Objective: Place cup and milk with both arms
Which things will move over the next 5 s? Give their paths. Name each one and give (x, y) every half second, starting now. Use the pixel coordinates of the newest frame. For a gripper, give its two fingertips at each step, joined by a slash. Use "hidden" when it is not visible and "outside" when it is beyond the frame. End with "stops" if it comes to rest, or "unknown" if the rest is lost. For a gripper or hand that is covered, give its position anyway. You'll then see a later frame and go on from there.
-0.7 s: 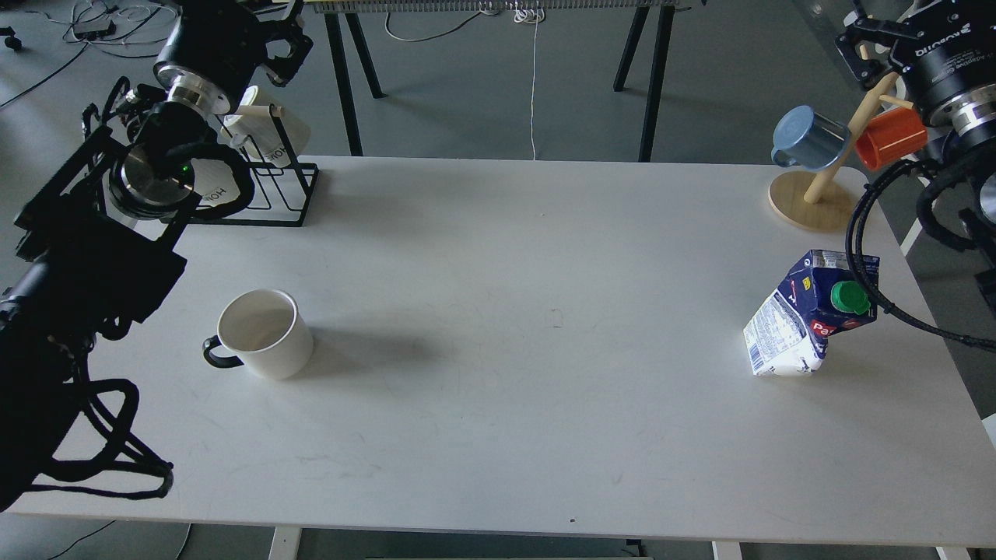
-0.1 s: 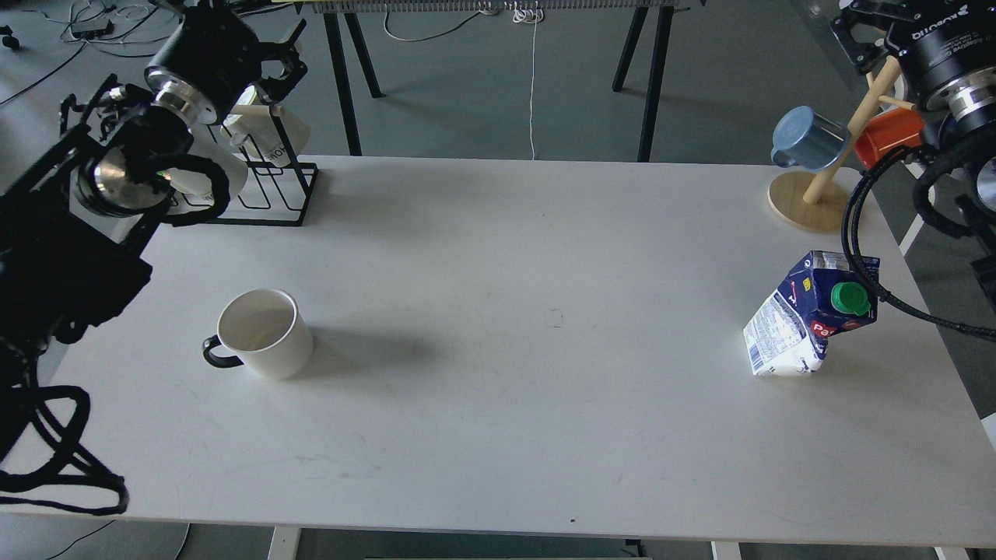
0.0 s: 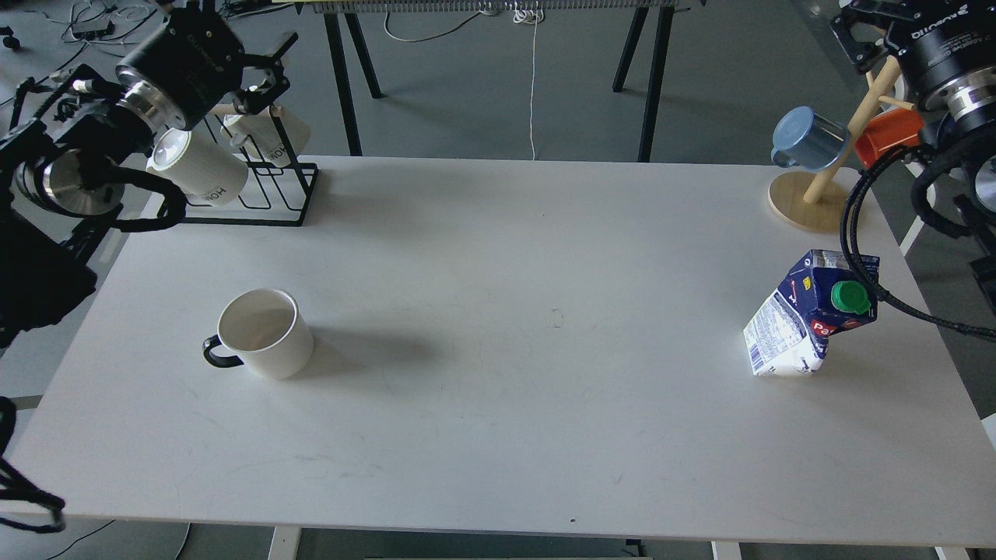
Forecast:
white mug with black handle: (263, 333) (263, 333) (263, 333) (263, 333) (266, 332) (322, 294) (518, 269) (533, 321) (528, 334) stops
robot's left gripper: outside/(298, 47) (266, 100)/(263, 164) (229, 263)/(175, 268) (243, 311)/(204, 299) (232, 318)/(229, 317) (301, 260)/(300, 259) (505, 250)/(503, 248) (518, 301)/(514, 297) (527, 305)/(504, 284) (503, 83)/(460, 110) outside/(333, 10)
robot's right gripper: outside outside outside outside outside/(842, 11) outside/(852, 5) outside outside outside/(897, 14) outside/(954, 45) outside/(989, 189)

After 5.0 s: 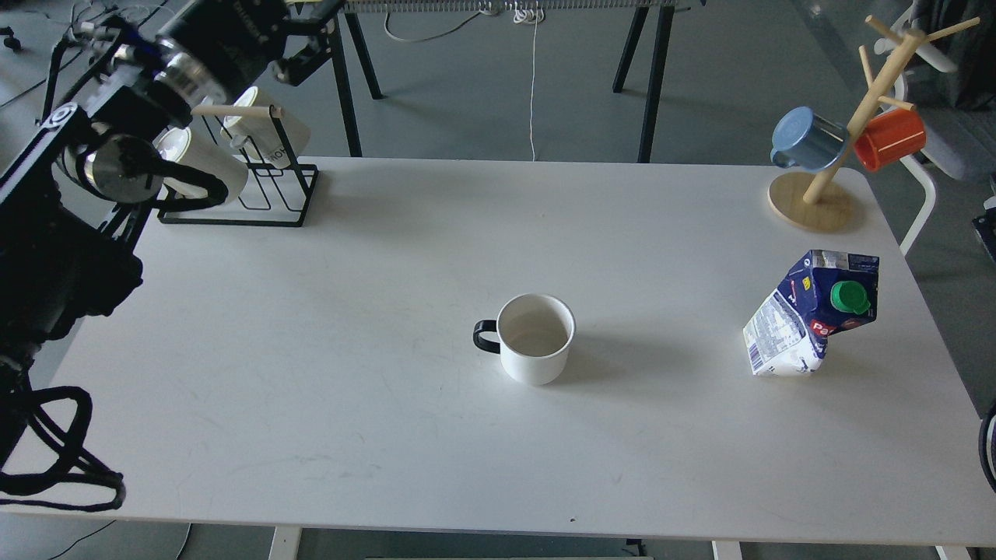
blue and white milk carton: (809, 313) (809, 313) (809, 313) (808, 312) (800, 311) (728, 310) (639, 316) (616, 322) stops
robot's left gripper: outside/(328, 10) (168, 5)/(248, 51) (179, 23)/(257, 66) (164, 21)/(243, 65) (151, 14)/(232, 58) (138, 11)/(220, 57) (124, 6)/(207, 53) (127, 7)/(210, 54) (125, 6)/(208, 54) (122, 4)/(206, 51) (140, 4)/(223, 47)
robot's right gripper: outside/(988, 194) outside/(924, 385) (892, 372)/(815, 388) (826, 325)/(781, 336) (798, 334)/(790, 336) (724, 327)/(716, 329) (624, 328)/(617, 330) (627, 336)/(591, 350) (652, 342)/(586, 366) (777, 375)/(702, 401) (962, 153)/(860, 200)

